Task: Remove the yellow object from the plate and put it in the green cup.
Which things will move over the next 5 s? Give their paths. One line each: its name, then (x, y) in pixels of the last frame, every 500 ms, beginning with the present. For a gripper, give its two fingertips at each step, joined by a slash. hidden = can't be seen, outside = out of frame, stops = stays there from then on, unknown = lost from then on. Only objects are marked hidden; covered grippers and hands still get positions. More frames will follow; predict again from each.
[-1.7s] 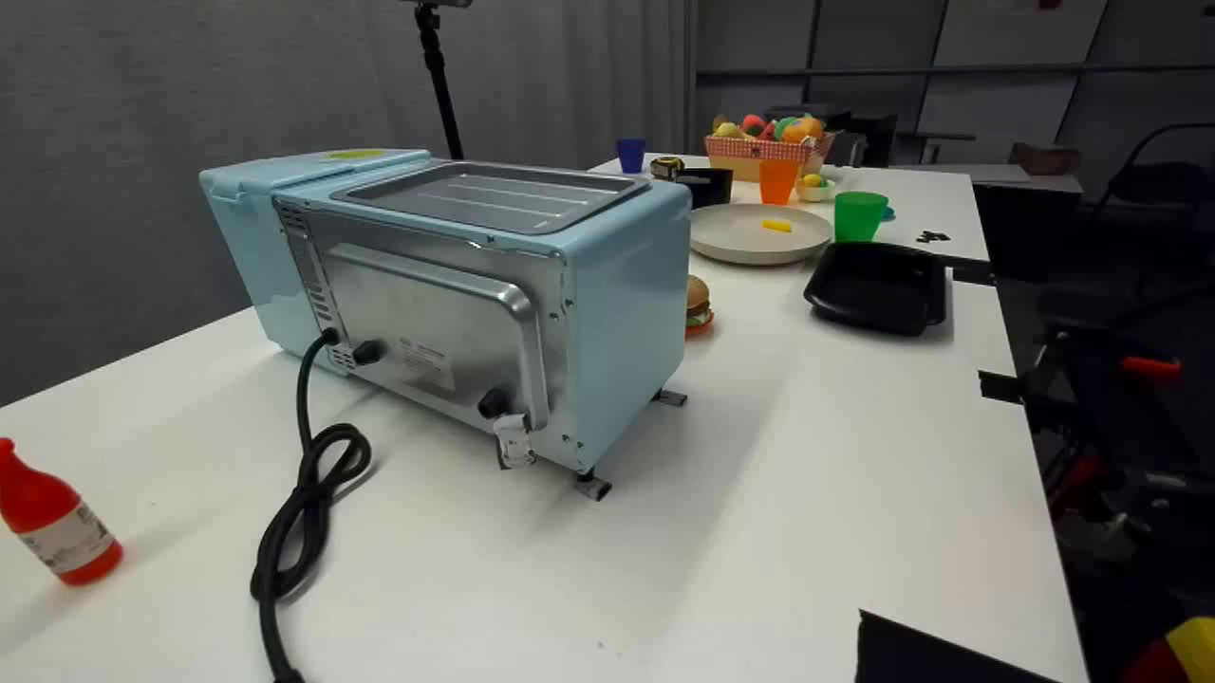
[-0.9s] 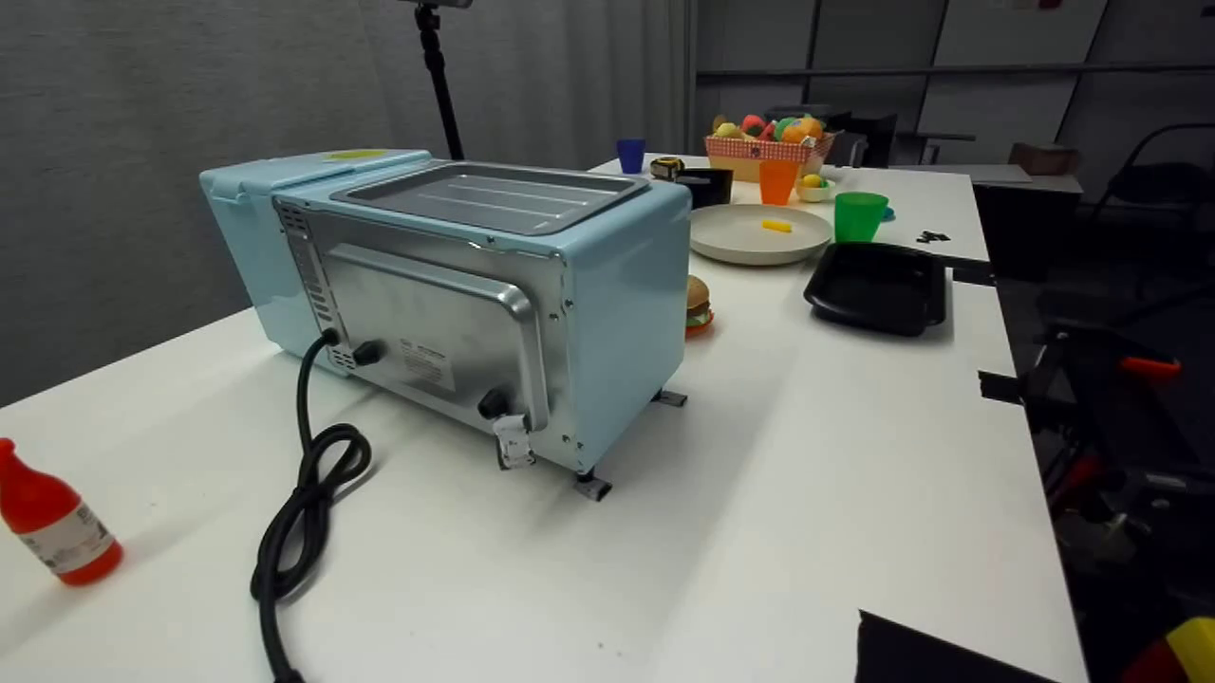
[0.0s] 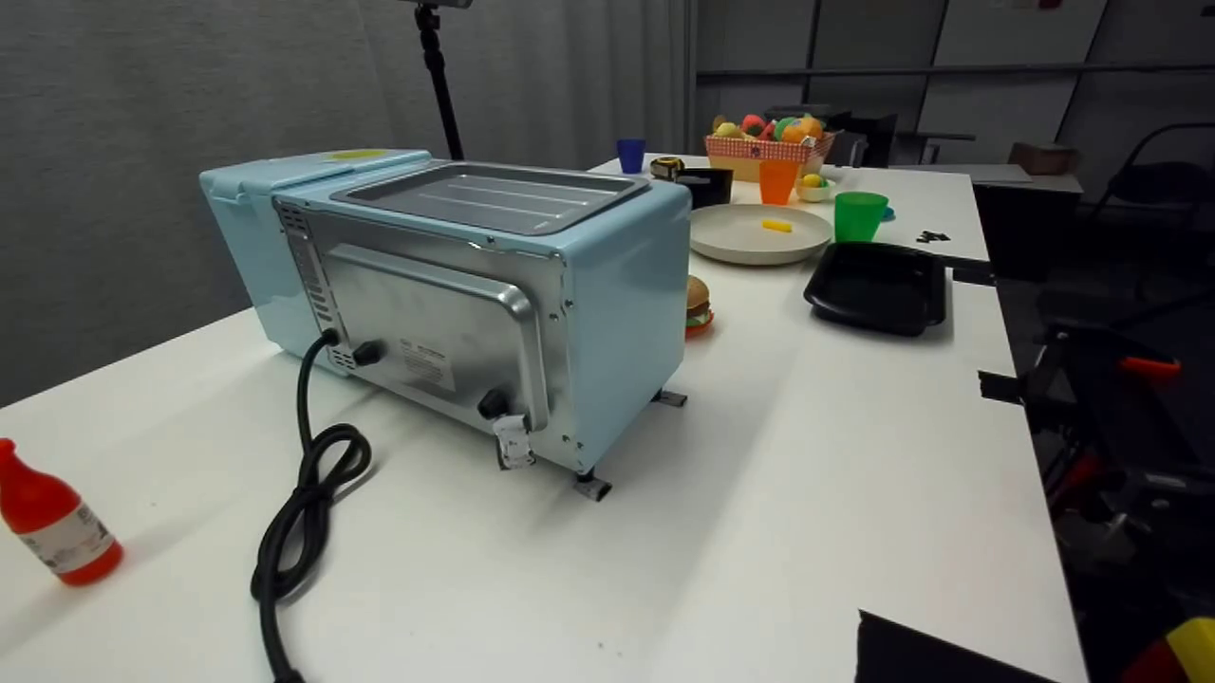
gripper: outside (1041, 29)/(1003, 78) (956, 79)/(899, 117) (913, 79)/(845, 104) (912, 78)/(844, 103) (909, 89)/(841, 114) (885, 105)/(818, 129) (853, 126)/(795, 145) (805, 139)/(762, 153) (794, 138)/(753, 152) (795, 142)/(753, 156)

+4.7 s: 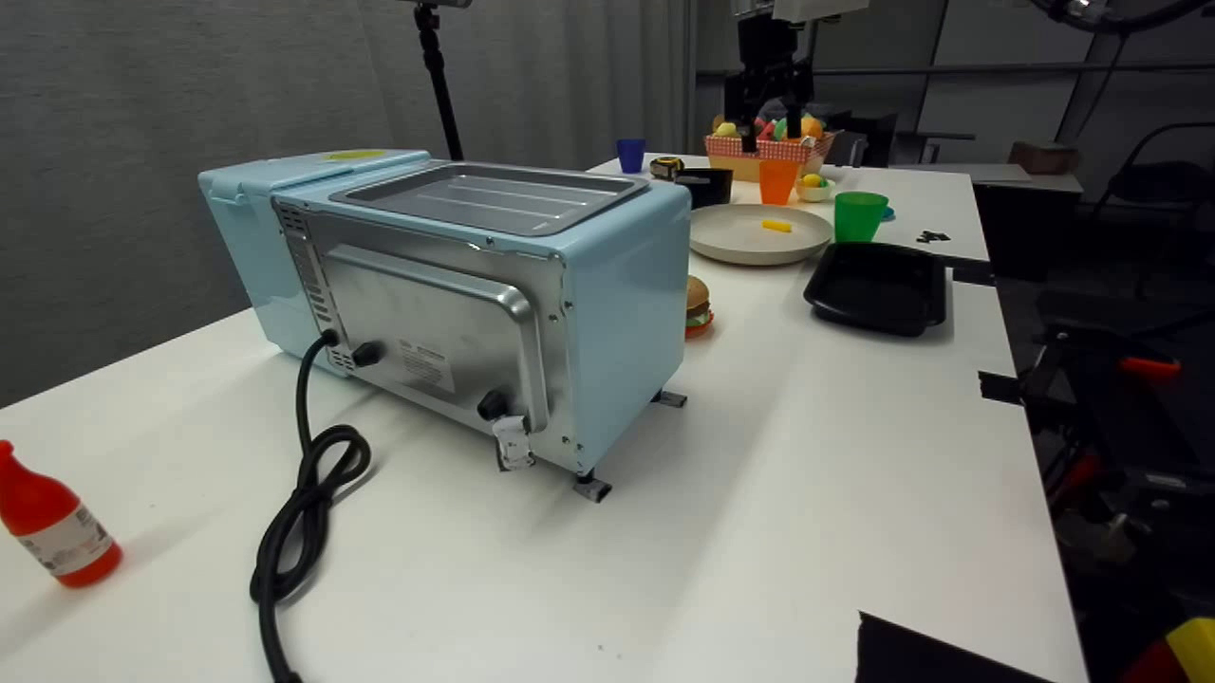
yellow toy fry: (777, 226) (777, 226) (777, 226) (777, 226) (777, 226) (777, 226) (776, 226) (773, 226) (775, 222) (793, 206) (815, 189)
gripper: (794, 138)/(753, 152) (795, 146)/(753, 161) (792, 167)/(752, 183) (780, 194)/(742, 211) (779, 206)/(745, 223) (788, 213)/(756, 230) (783, 219)/(755, 234) (772, 225)/(760, 231) (772, 224)/(767, 227) (790, 205)/(784, 208) (799, 171)/(793, 173)

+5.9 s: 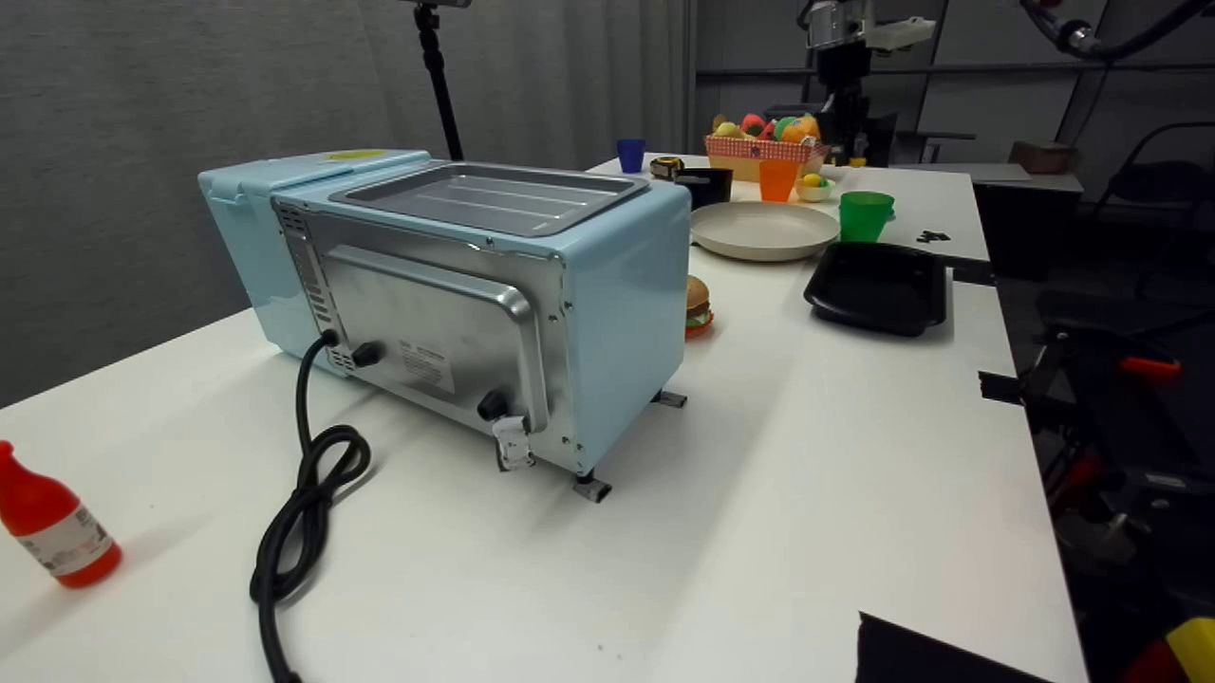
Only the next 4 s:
yellow toy fry: (852, 161) (876, 154) (882, 155) (887, 156) hidden hidden hidden hidden hidden
gripper: (848, 163)/(844, 165) (870, 155)/(867, 157) (876, 156)/(874, 158) (880, 158)/(879, 160) (880, 157)/(879, 160) (880, 150)/(878, 155) (866, 149)/(856, 153) (847, 150)/(832, 152) (846, 150)/(830, 152)

